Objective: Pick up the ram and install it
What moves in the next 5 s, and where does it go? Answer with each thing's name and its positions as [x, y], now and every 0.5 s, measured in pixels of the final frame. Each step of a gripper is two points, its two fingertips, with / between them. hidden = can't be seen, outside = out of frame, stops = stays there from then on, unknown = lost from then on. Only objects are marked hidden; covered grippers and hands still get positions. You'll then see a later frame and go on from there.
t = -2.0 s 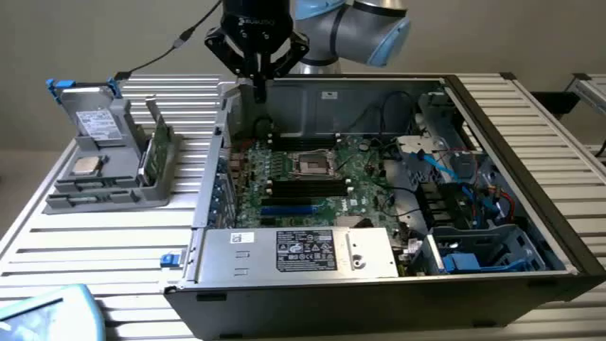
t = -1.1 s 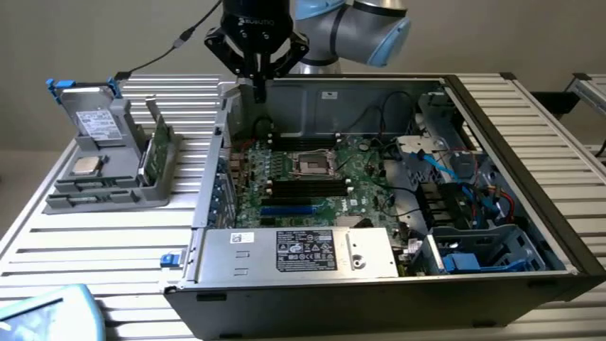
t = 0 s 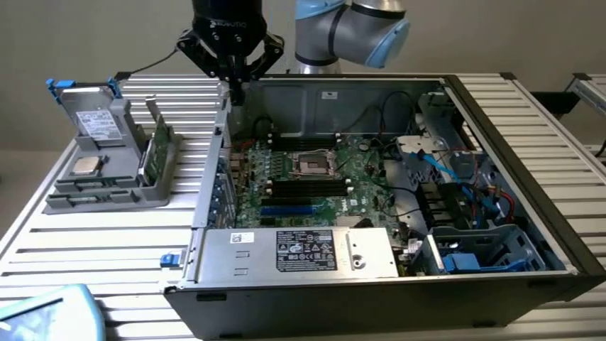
gripper: [240, 101]/[239, 101] [223, 103]/[223, 103] [207, 104]/[207, 104] [190, 106]/[190, 106] [173, 107]/[173, 107] [156, 108]/[155, 108] [138, 109]/[138, 109] [121, 110]/[121, 110] [104, 110]/[104, 110] [87, 111]/[86, 111] [70, 112]/[69, 112]

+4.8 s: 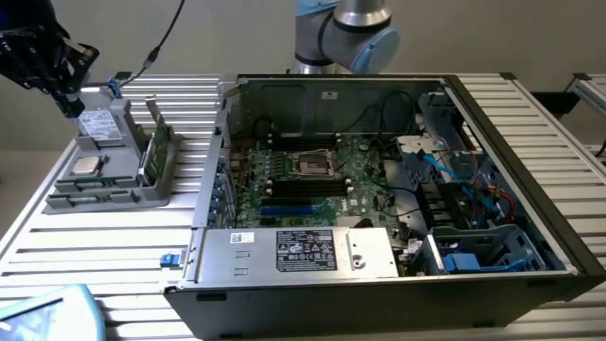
gripper: [77, 112]/[76, 112] [59, 112]/[59, 112] [44, 110]/[44, 110] [40, 110]/[40, 110] stops

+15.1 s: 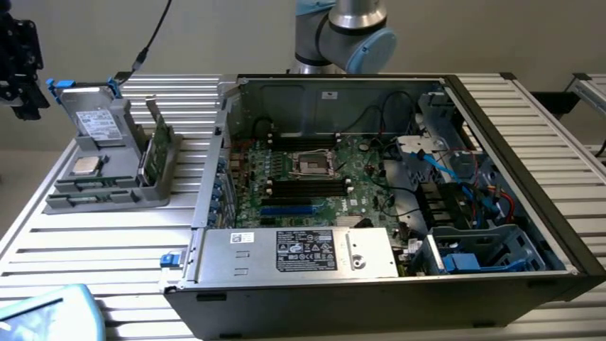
gripper: [40, 107]/[32, 116] [42, 111]/[34, 120] [46, 116]/[39, 126] [49, 121]/[44, 131] [56, 125]/[51, 134] [68, 129]/[64, 138] [73, 133]/[69, 142] [76, 136]/[72, 146] [79, 140]/[76, 150] [79, 145]/[76, 154] [79, 149]/[76, 158]

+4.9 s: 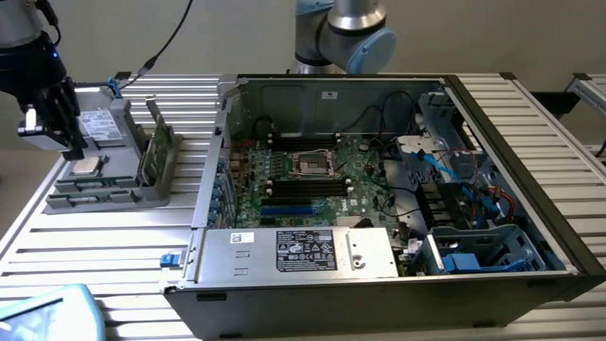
gripper: [79, 148]/[76, 158] [80, 152]/[77, 162] [83, 155]/[80, 165] [86, 158]/[83, 168] [87, 162]/[84, 171] [87, 166]/[84, 175] [87, 169]/[84, 179] [90, 173]/[86, 182] [92, 176]/[89, 186] [94, 180]/[91, 189] [96, 183]/[94, 192]

